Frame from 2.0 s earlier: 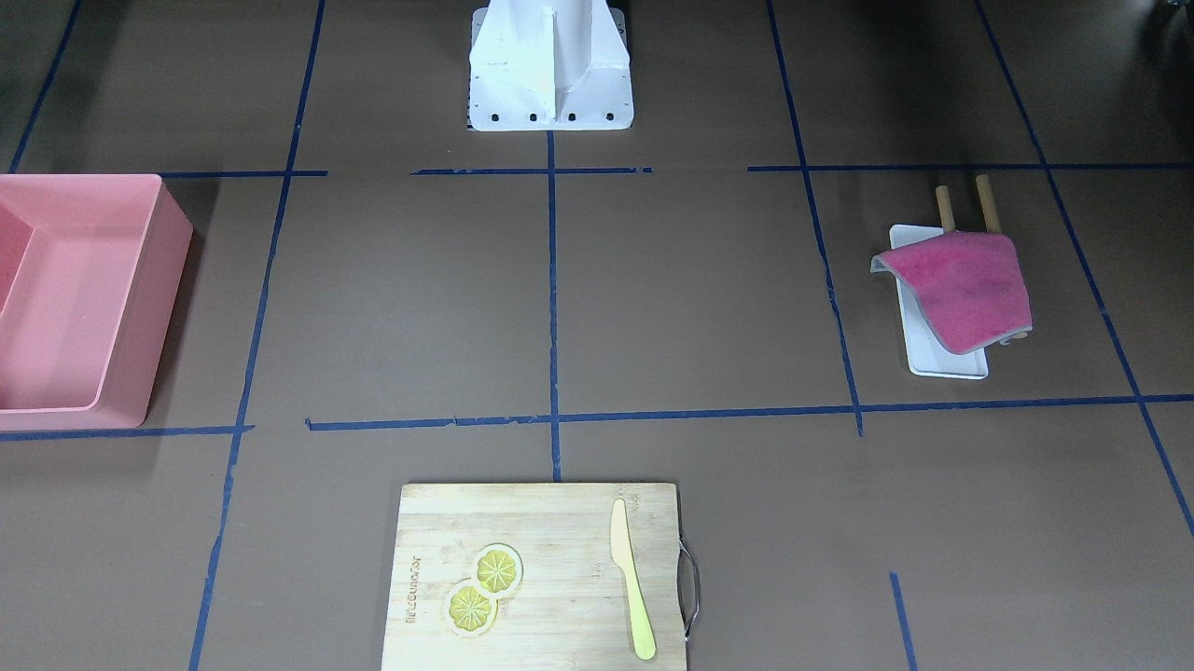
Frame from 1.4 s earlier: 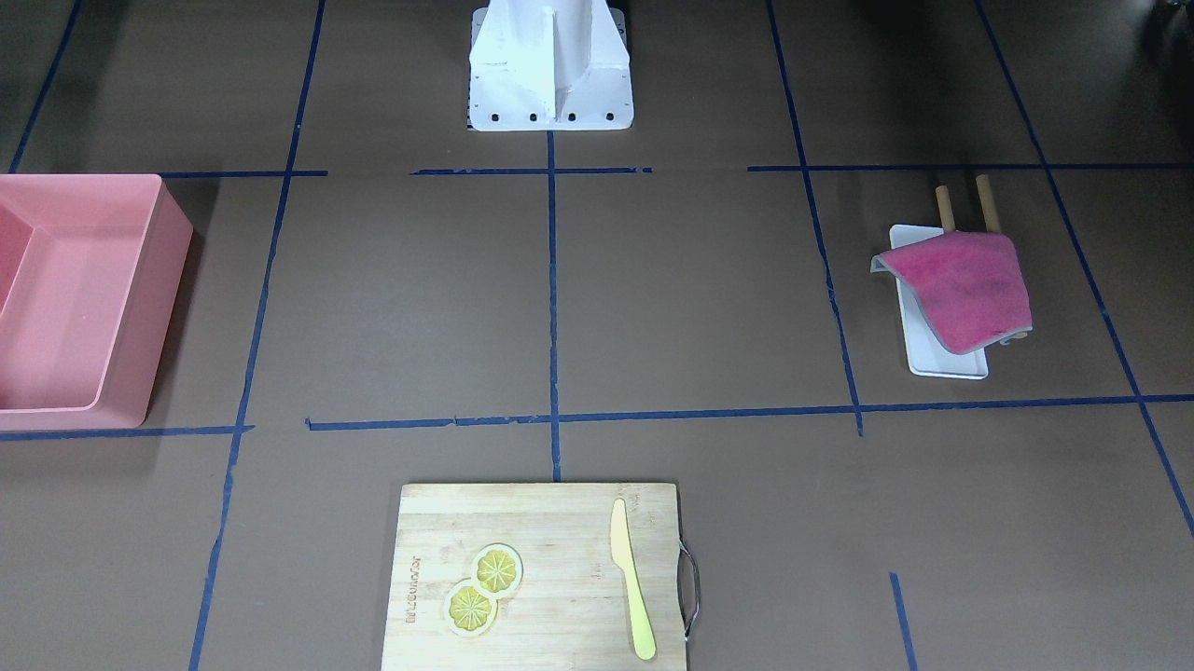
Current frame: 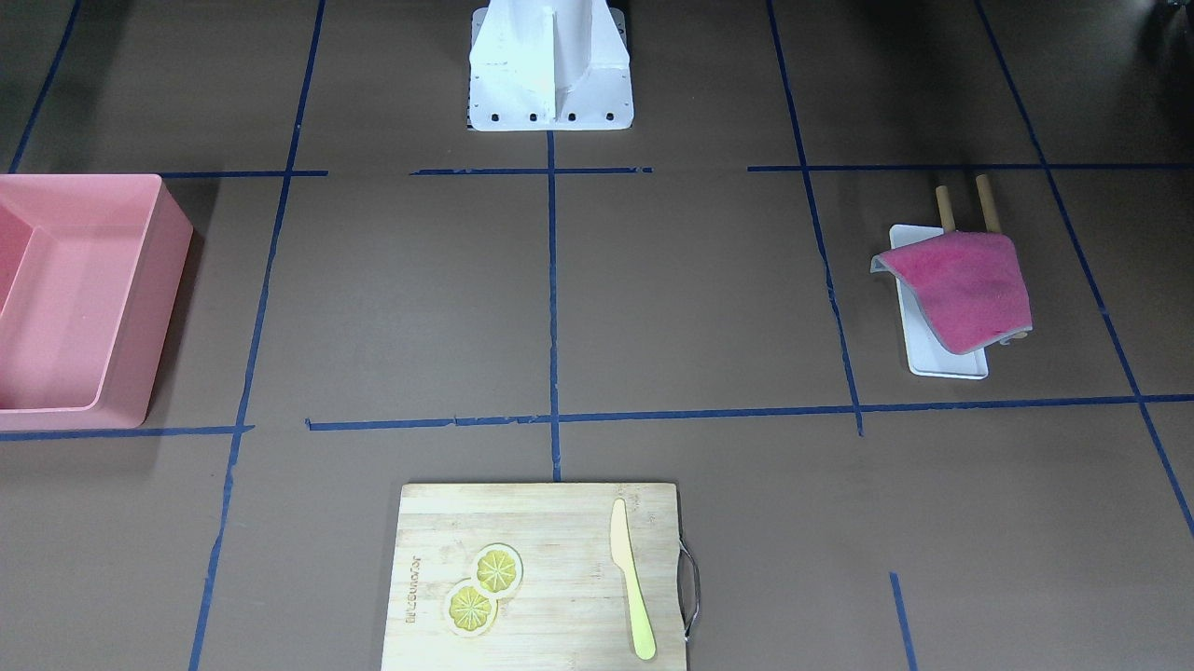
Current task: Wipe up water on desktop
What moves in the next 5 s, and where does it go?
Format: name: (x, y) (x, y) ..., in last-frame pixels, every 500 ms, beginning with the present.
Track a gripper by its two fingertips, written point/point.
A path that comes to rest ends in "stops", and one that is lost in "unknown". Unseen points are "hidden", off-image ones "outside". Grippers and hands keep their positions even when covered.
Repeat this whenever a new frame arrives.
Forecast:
robot's left gripper: outside outside/(1190, 251) (1140, 262)/(1095, 254) (1072, 271)/(1027, 265) (1046, 277)/(1000, 271) (1034, 280)/(996, 276) (1026, 282)/(1000, 279) (1019, 282)/(1002, 280) (1022, 281)/(1002, 279) (1021, 277)/(1001, 275) (1016, 273)/(998, 271)

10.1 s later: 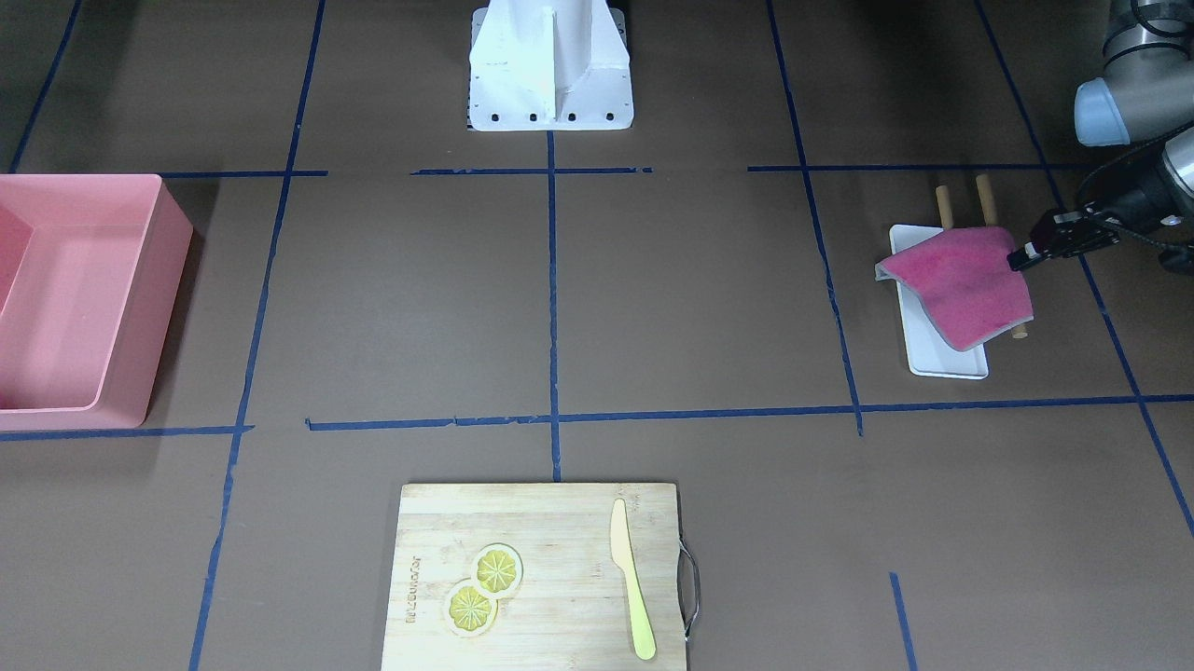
pink cloth: (966, 281) (988, 273) (959, 271) (898, 272) (837, 274) (753, 271) (664, 267) (596, 261) (581, 247) (565, 234) (567, 233)
robot's left gripper: (1013, 267)/(1012, 267) (1029, 253)/(1029, 253) (1041, 234)/(1041, 234) (965, 217)/(964, 217) (862, 238)/(861, 238) (773, 269)/(772, 269) (663, 258)/(663, 258) (591, 221)/(590, 221) (567, 204)/(566, 204) stops
robot's right gripper: outside outside outside outside (208, 298)/(128, 327) (491, 225)/(420, 262) (565, 174)/(500, 215) (582, 163)/(519, 205) (583, 165)/(522, 206) (581, 167)/(522, 207) (577, 175)/(536, 203)

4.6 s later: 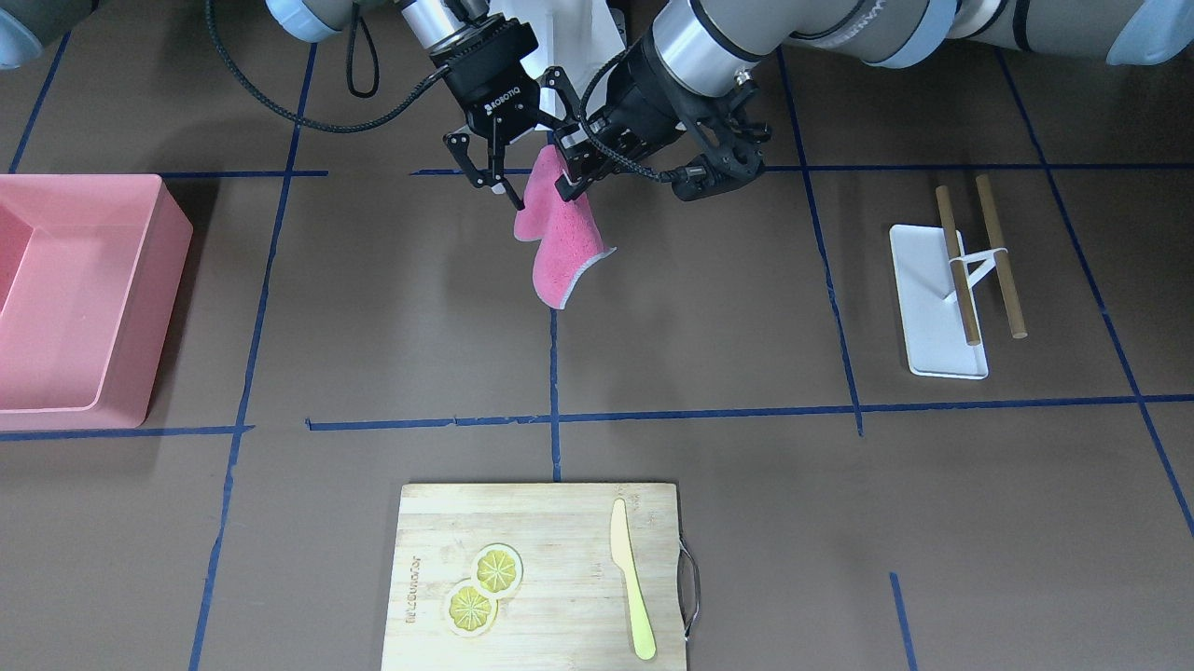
pink cloth: (562, 231) (569, 233) (576, 235) (557, 235) (534, 218) (510, 201) (490, 192) (473, 195) (457, 199) (439, 257) (405, 294)
robot's left gripper: (563, 194)/(562, 194) (565, 199)/(564, 199) (566, 201)/(565, 201) (574, 196)/(558, 199) (606, 184)/(540, 196) (660, 219)/(597, 237) (782, 213)/(716, 231) (897, 200)/(826, 213) (1039, 210)/(963, 213) (1100, 211)/(1020, 209) (1111, 211)/(1031, 209)
robot's right gripper: (581, 167)/(522, 207) (569, 183)/(547, 198) (560, 190)/(558, 191) (560, 189)/(559, 190) (560, 188)/(559, 189) (543, 172)/(541, 173) (496, 133)/(495, 134) (472, 99)/(470, 100) (467, 140)/(466, 140) (445, 238)/(443, 238) (382, 314)/(381, 314)

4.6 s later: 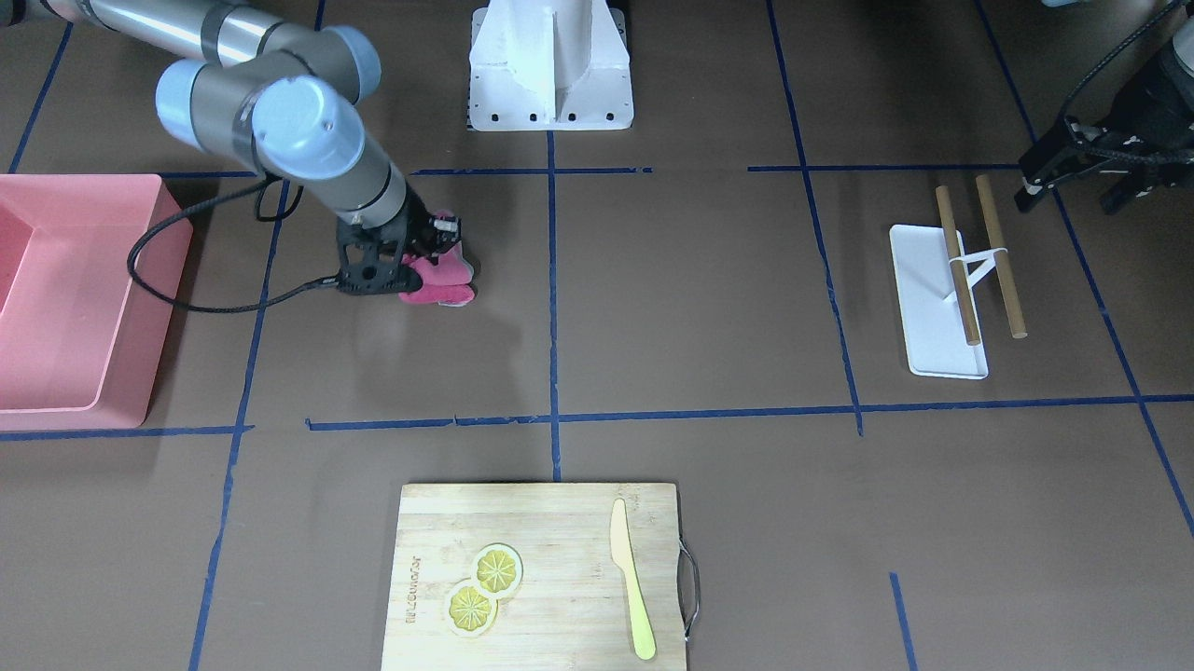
pink cloth: (435, 272) (397, 301) (358, 329) (320, 358) (329, 345) (342, 329) (354, 314) (364, 306) (374, 299) (389, 281) (392, 253)
robot's left gripper: (1103, 211)/(1022, 209) (1113, 211)/(1033, 210) (1162, 222)/(1079, 219) outside/(1137, 236) outside/(1167, 246) outside outside outside stops
robot's right gripper: (436, 258)/(434, 258) (362, 331)/(360, 331) (275, 386)/(273, 386) (313, 356)/(312, 356) (395, 272)/(393, 272) (437, 220)/(436, 220) (378, 284)/(376, 283) (306, 343)/(304, 343) (338, 326)/(336, 326) (404, 260)/(403, 260) (420, 236)/(419, 235)

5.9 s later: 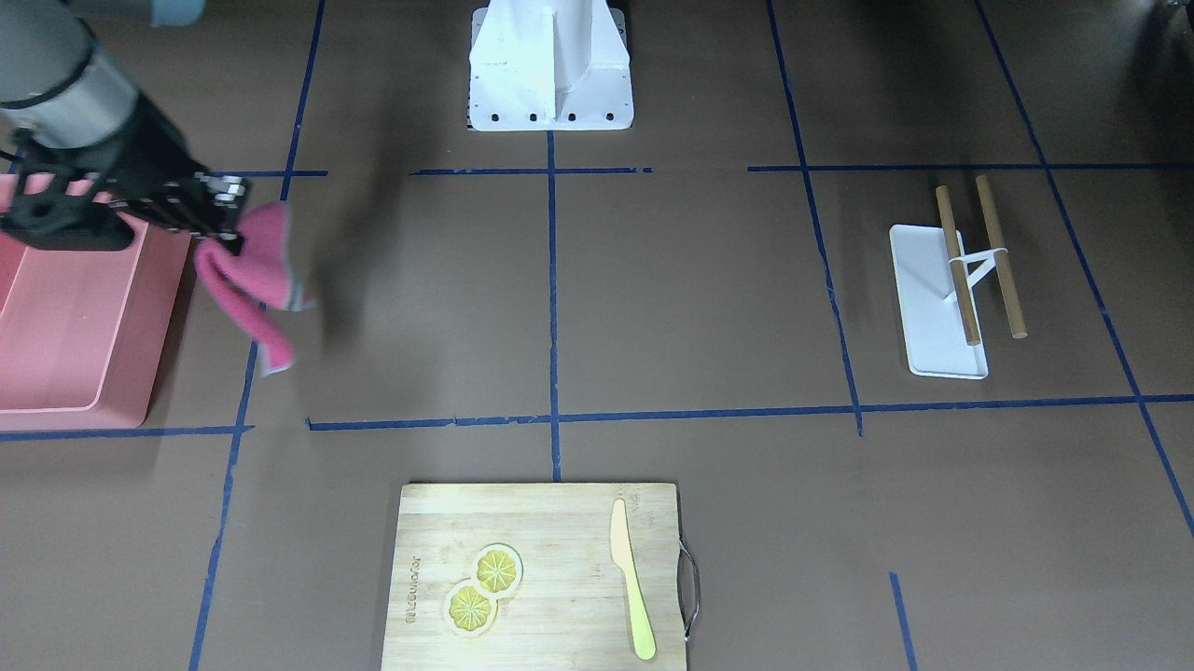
pink cloth: (252, 278) (193, 299) (134, 320) (75, 341) stops
robot's right gripper: (243, 246)/(241, 246) (22, 257)/(19, 258) outside outside outside outside outside outside stops

